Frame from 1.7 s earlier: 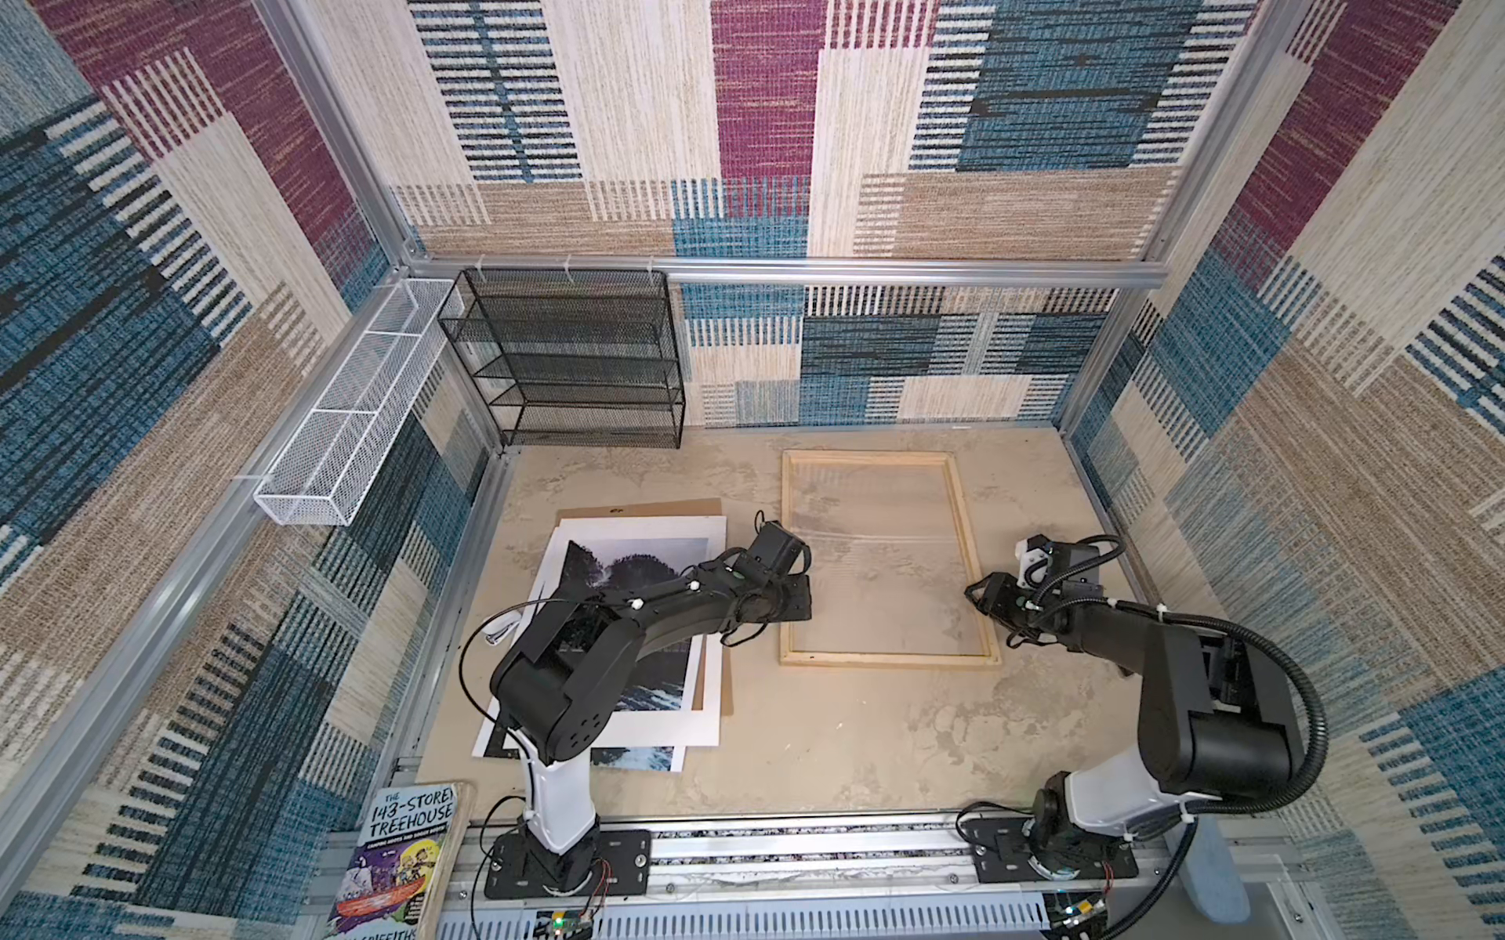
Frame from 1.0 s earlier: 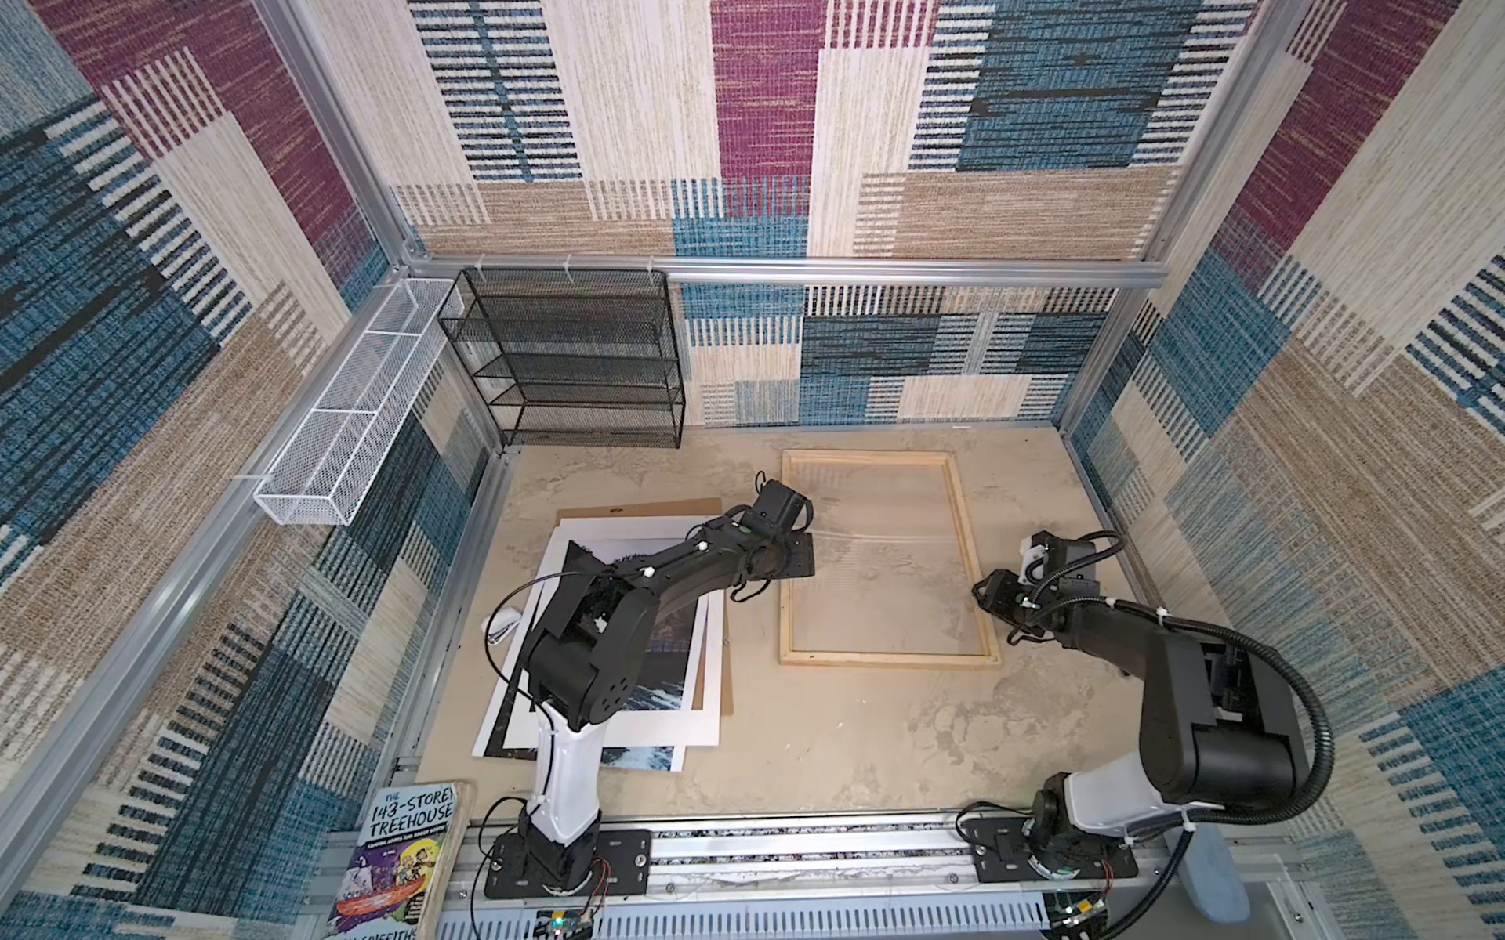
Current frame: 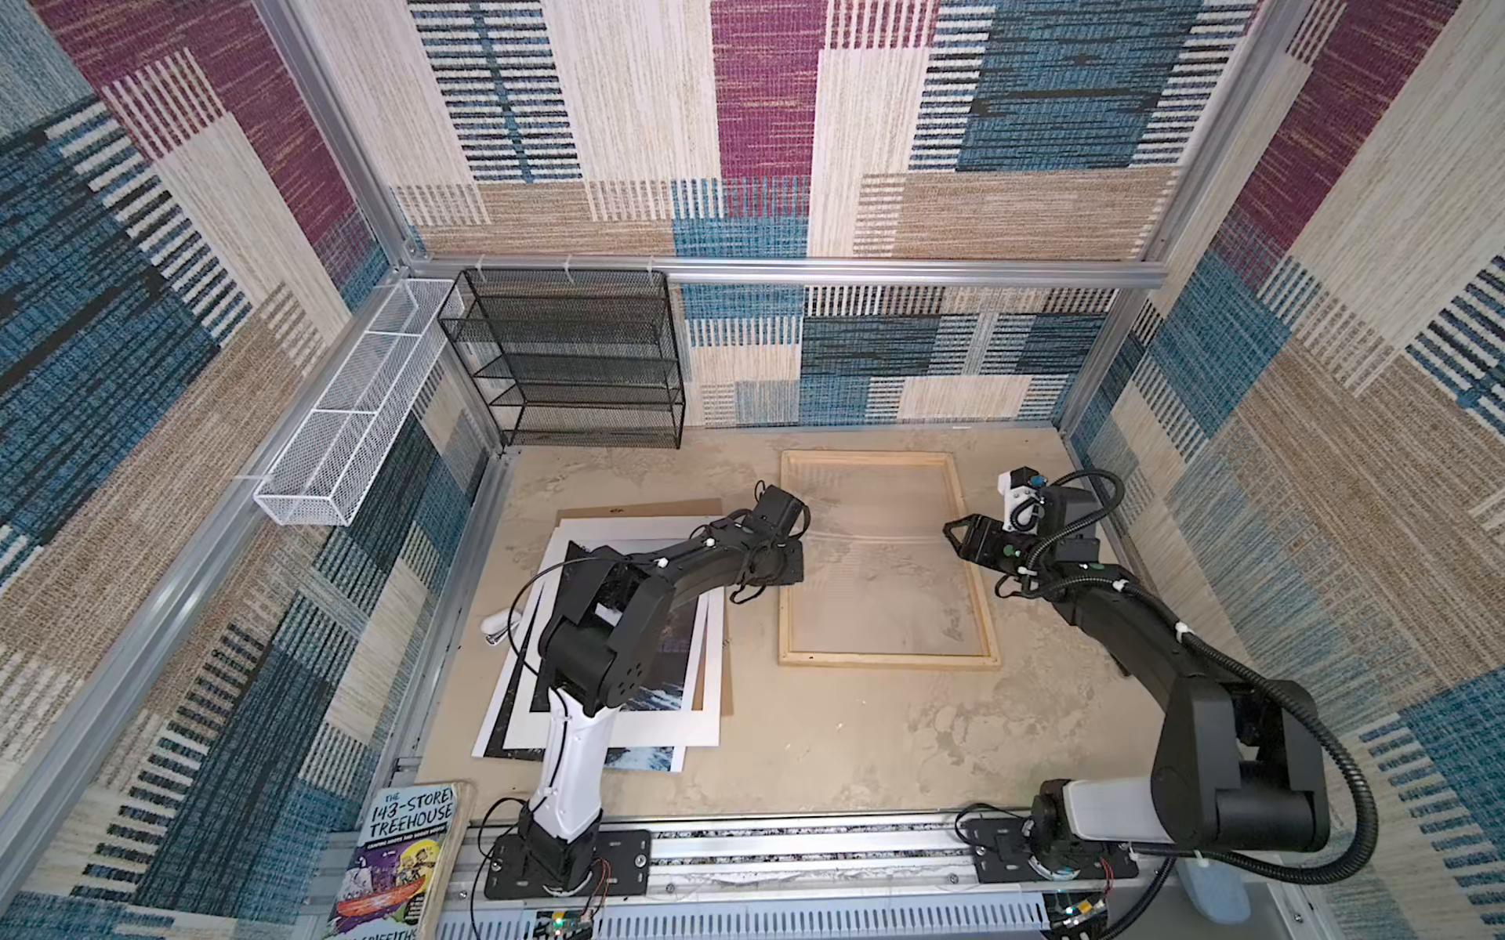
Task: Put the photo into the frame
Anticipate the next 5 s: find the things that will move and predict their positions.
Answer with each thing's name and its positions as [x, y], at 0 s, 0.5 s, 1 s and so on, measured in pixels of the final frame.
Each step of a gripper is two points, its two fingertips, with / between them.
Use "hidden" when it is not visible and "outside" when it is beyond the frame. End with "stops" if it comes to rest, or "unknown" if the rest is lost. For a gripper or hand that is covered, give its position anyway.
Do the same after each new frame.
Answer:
robot's right gripper: [945, 527]/[972, 536] [871, 523]/[894, 527] [821, 494]/[839, 496] [802, 484]/[818, 487] [796, 480]/[811, 483] [796, 470]/[811, 472] [902, 485]/[931, 493] [966, 536]/[1000, 551] [954, 553]/[975, 562] stops

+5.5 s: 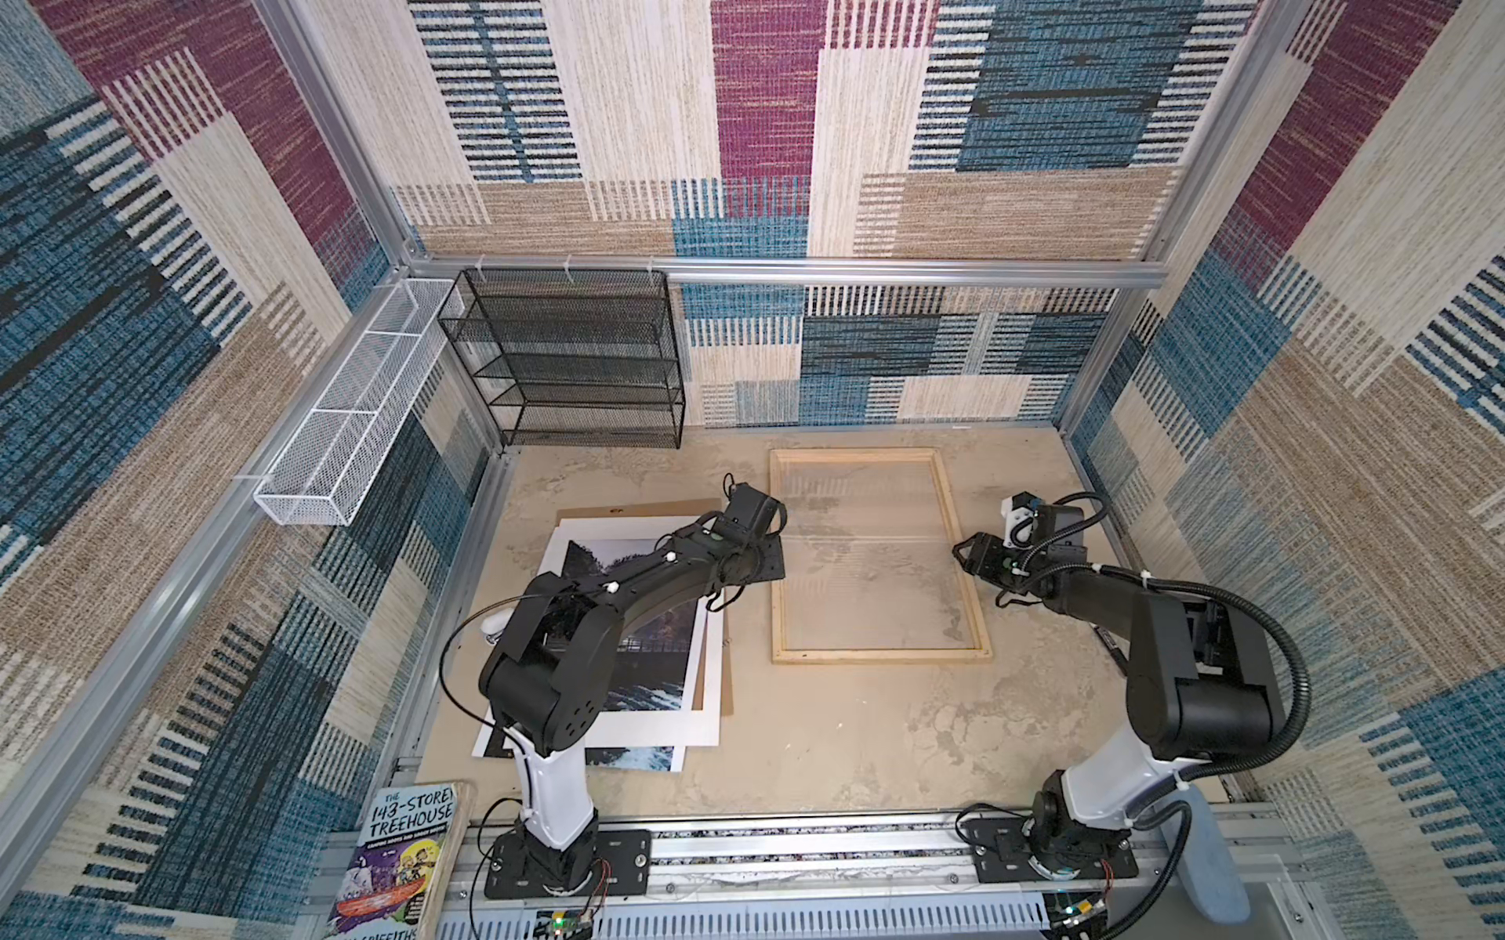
robot's left gripper: [747, 563]/[777, 559] [667, 600]/[700, 590] [654, 612]/[686, 601] [671, 617]/[700, 607] [689, 610]/[714, 602] [696, 606]/[719, 598] [706, 602]/[729, 595] [714, 599]/[736, 592] stops
robot's right gripper: [955, 549]/[979, 560] [912, 530]/[940, 540] [739, 565]/[763, 565] [711, 571]/[734, 571] [701, 561]/[723, 561] [700, 564]/[721, 565] [705, 563]/[727, 565] [708, 563]/[728, 566] [715, 566]/[730, 569] stops

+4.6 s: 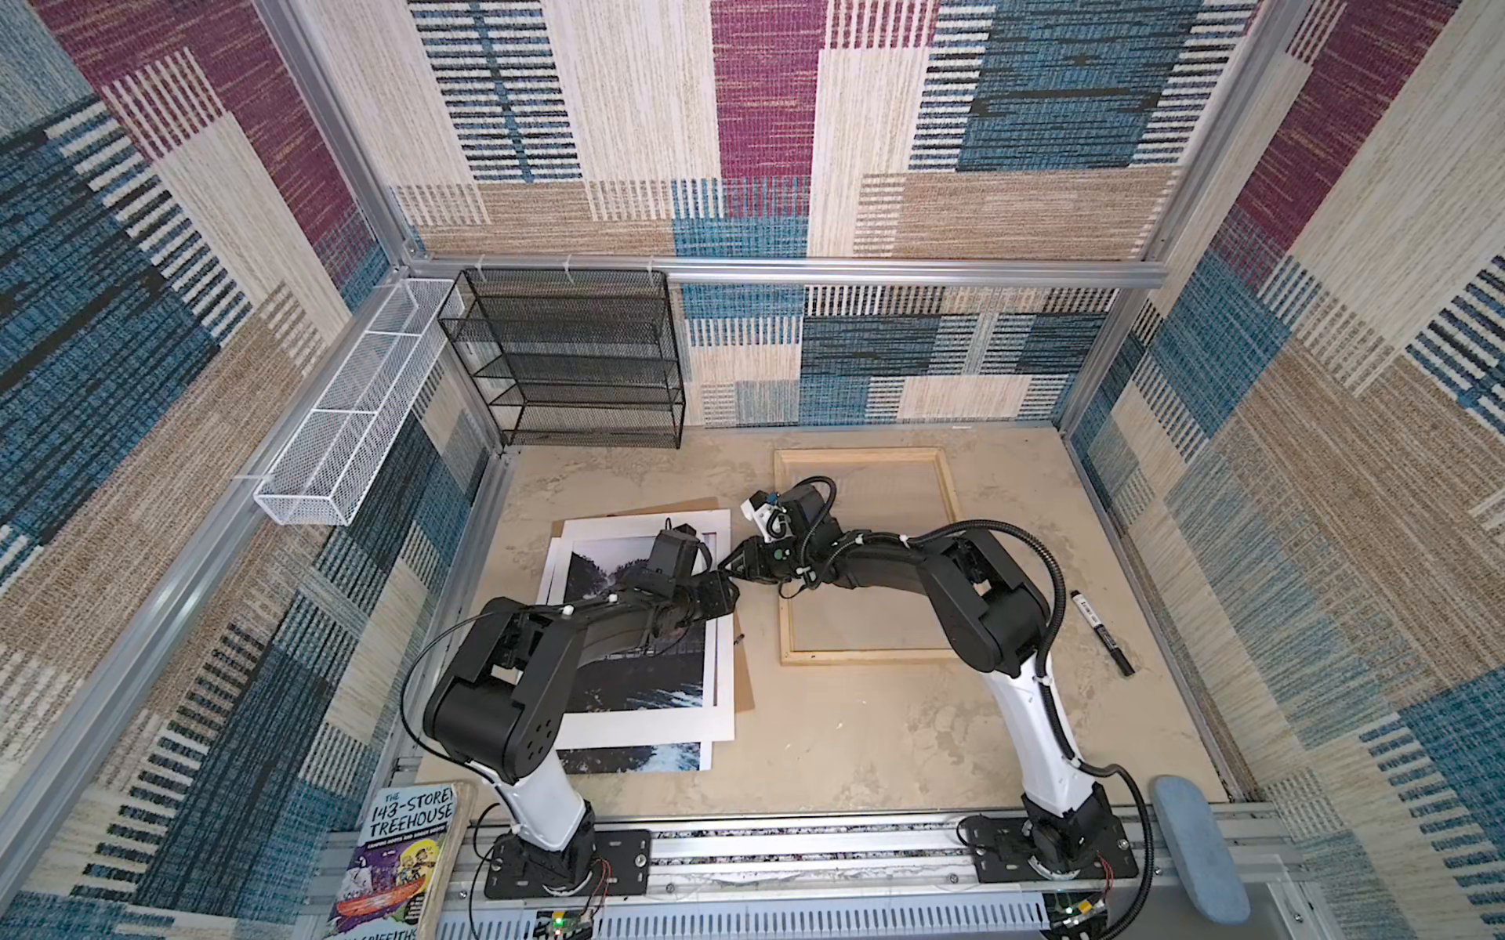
white mat border: [635, 620] [637, 618] [637, 613] [673, 615] [710, 617] [732, 615] [735, 610] [738, 607] [740, 603] [748, 590] [764, 577]
robot's left gripper: [718, 600]/[738, 593] [719, 599]/[739, 593] [702, 589]/[729, 582] [642, 585]/[673, 574] [629, 603]/[661, 590] [629, 621]/[660, 607] [638, 624]/[668, 610] [644, 618]/[673, 604] [650, 600]/[674, 589] [658, 588]/[677, 580] [676, 580]/[691, 572]
robot's right gripper: [718, 568]/[728, 570] [721, 569]/[725, 570] [724, 560]/[725, 560] [764, 522]/[765, 522] [801, 547]/[801, 547] [816, 556]/[817, 556] [817, 555]/[818, 555] [818, 556]/[818, 555] [818, 555]/[818, 555] [827, 542]/[827, 542] [838, 526]/[838, 526]

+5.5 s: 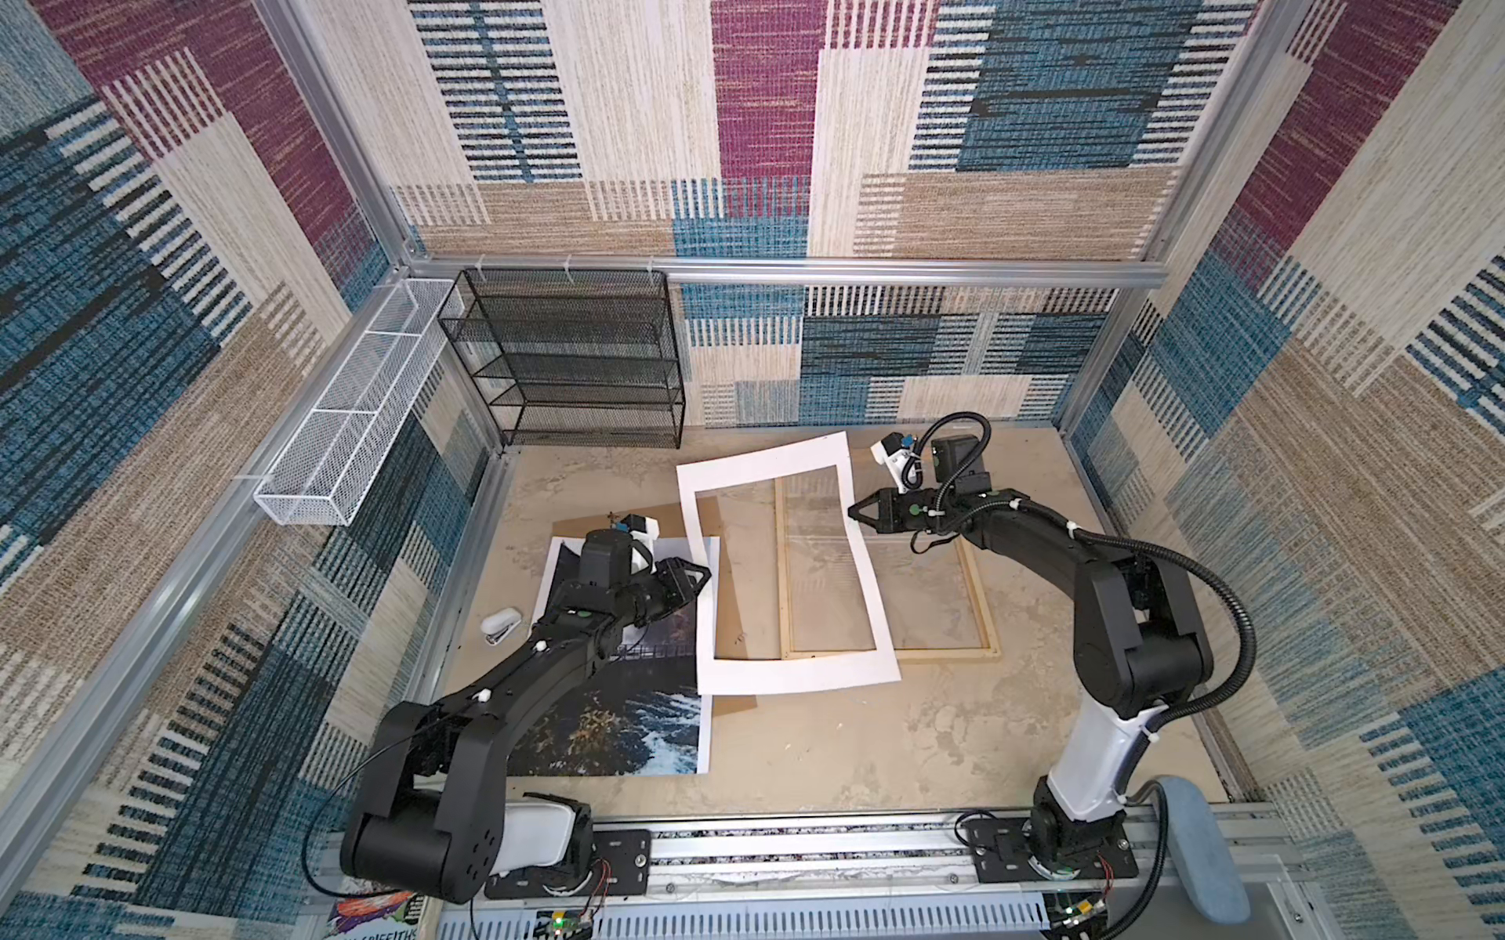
white mat border: [781, 564] [814, 552] [844, 536] [860, 536] [867, 538] stops
robot's left gripper: [695, 580]/[709, 572] [734, 565]/[747, 558] [760, 550]/[772, 544] [780, 550]/[792, 544] [788, 552]/[800, 546] [784, 557]/[801, 547] [773, 557]/[792, 547] [769, 562]/[789, 552] [767, 565]/[786, 556] [771, 578]/[791, 570] [772, 577]/[791, 570]
robot's right gripper: [849, 512]/[849, 512] [876, 501]/[877, 501] [908, 484]/[909, 484] [927, 490]/[928, 490] [936, 494]/[937, 494] [937, 492]/[938, 492] stops

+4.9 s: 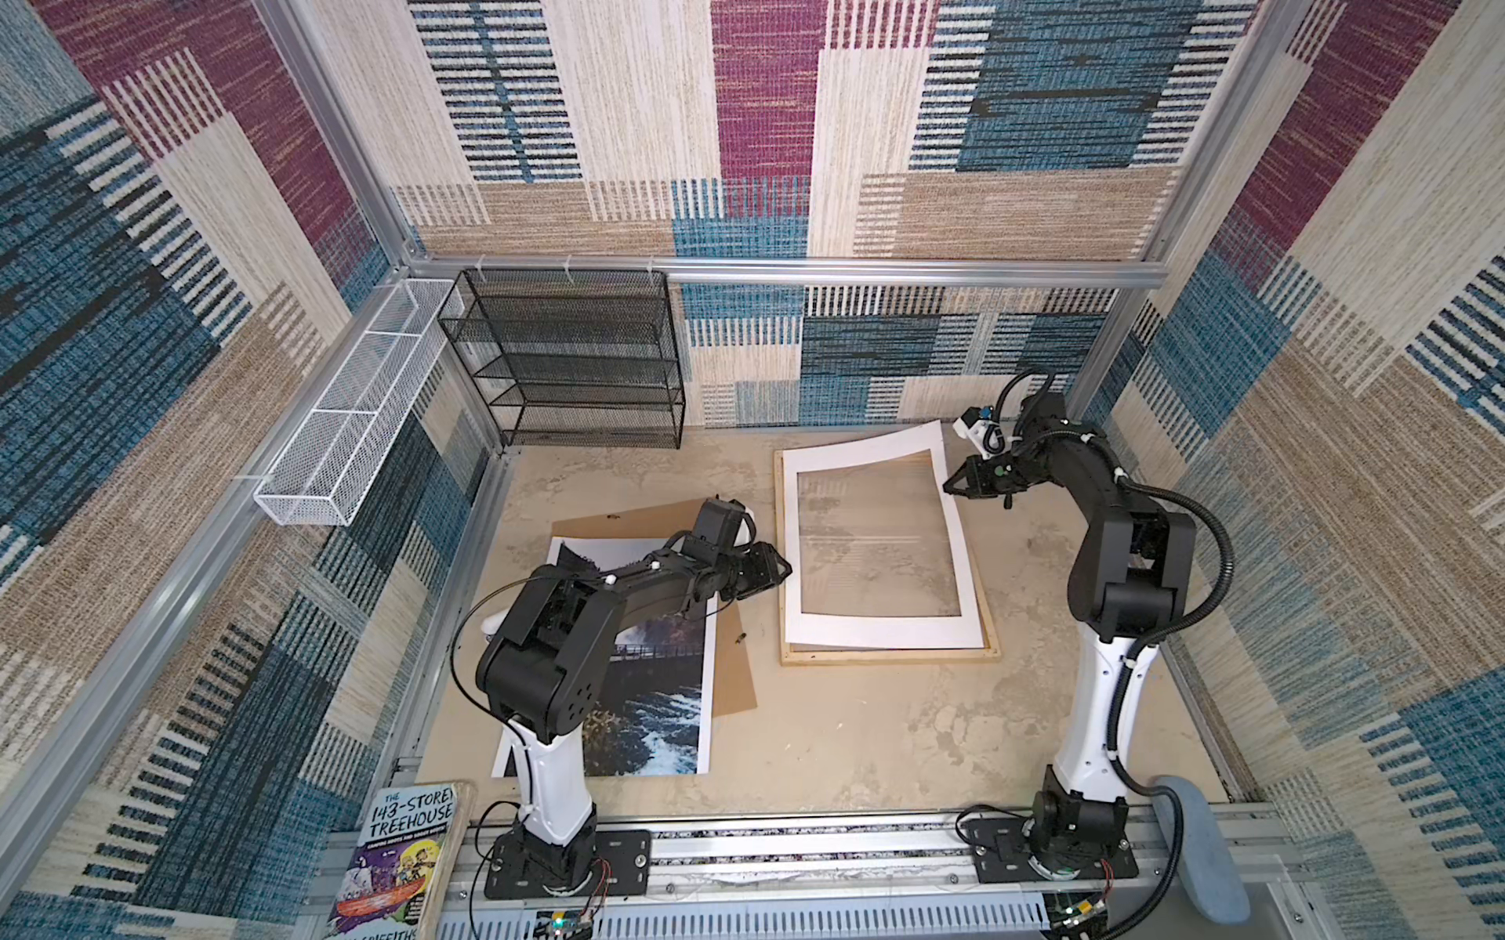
robot's left gripper: [772, 577]/[791, 569] [772, 577]/[791, 570] [772, 579]/[791, 572] [771, 578]/[791, 571] [770, 582]/[790, 575] [775, 584]/[796, 580] [768, 593]/[788, 591] [775, 596]/[791, 596] [775, 601]/[788, 600] [773, 607]/[785, 607] [769, 615]/[786, 615]
robot's right gripper: [946, 487]/[946, 487] [950, 484]/[950, 484] [946, 493]/[947, 493] [941, 496]/[957, 496] [954, 491]/[998, 494] [958, 532]/[993, 544] [967, 541]/[985, 548] [964, 551]/[976, 556] [960, 552]/[966, 554] stops

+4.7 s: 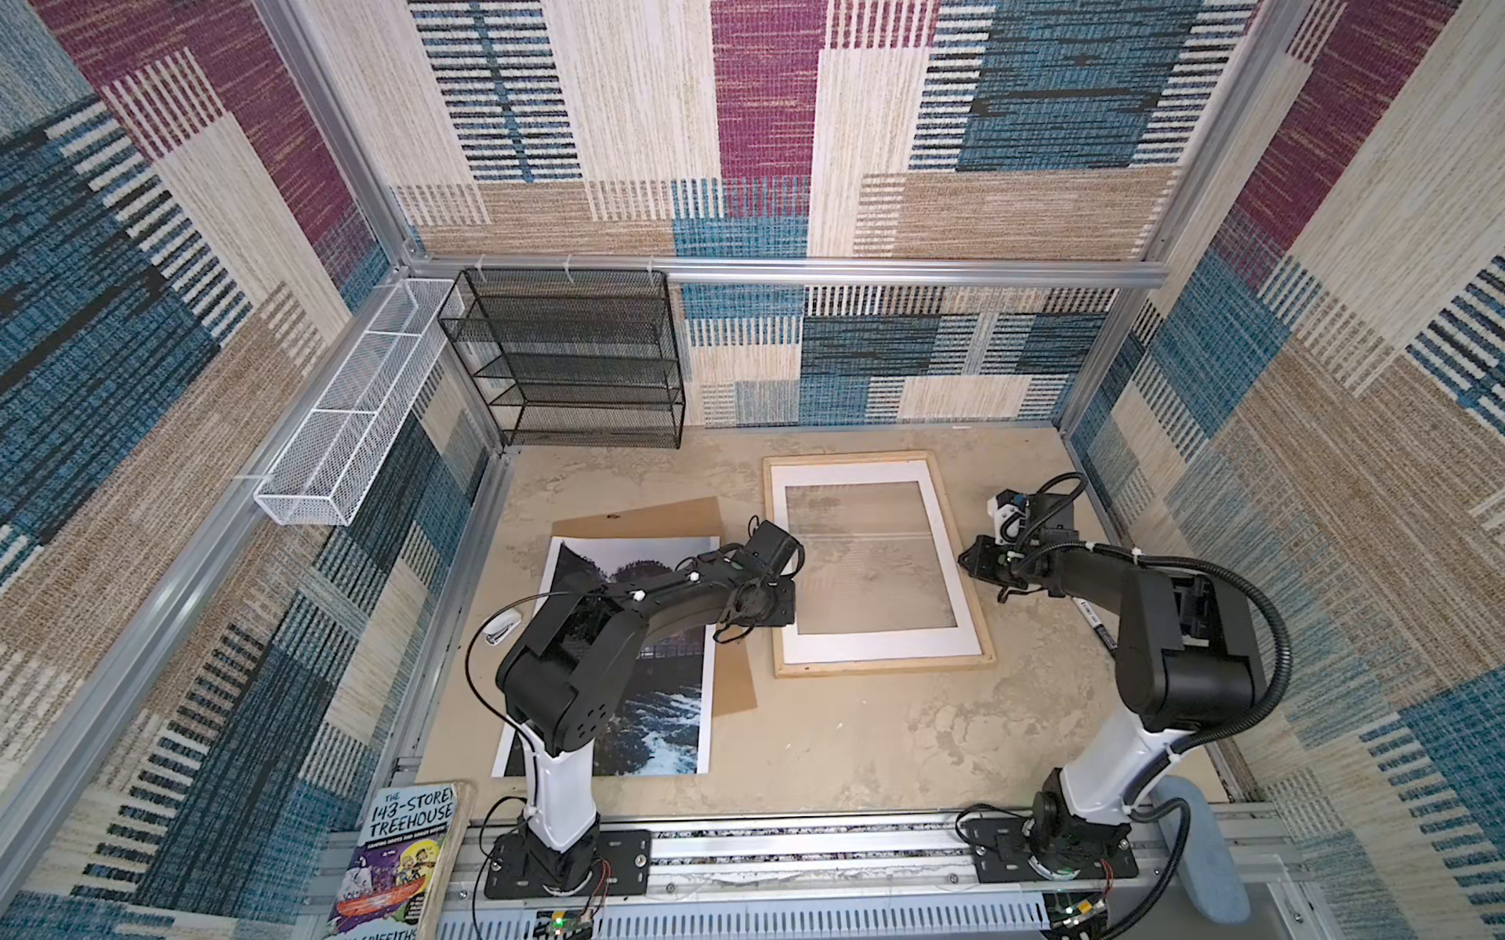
robot's left gripper: [772, 612]/[784, 612] [769, 615]/[786, 614] [768, 613]/[791, 613] [768, 606]/[790, 605] [762, 601]/[786, 601] [732, 597]/[757, 597] [685, 609]/[713, 608] [645, 640]/[673, 634] [651, 651]/[677, 643] [649, 647]/[675, 639] [648, 639]/[673, 631]
robot's right gripper: [958, 558]/[965, 561] [957, 564]/[965, 566] [953, 565]/[968, 570] [957, 563]/[966, 565] [952, 561]/[969, 566] [946, 565]/[956, 568] [941, 542]/[975, 551] [868, 510]/[903, 516] [739, 548]/[776, 551] [714, 619]/[752, 618] [697, 679]/[731, 682]

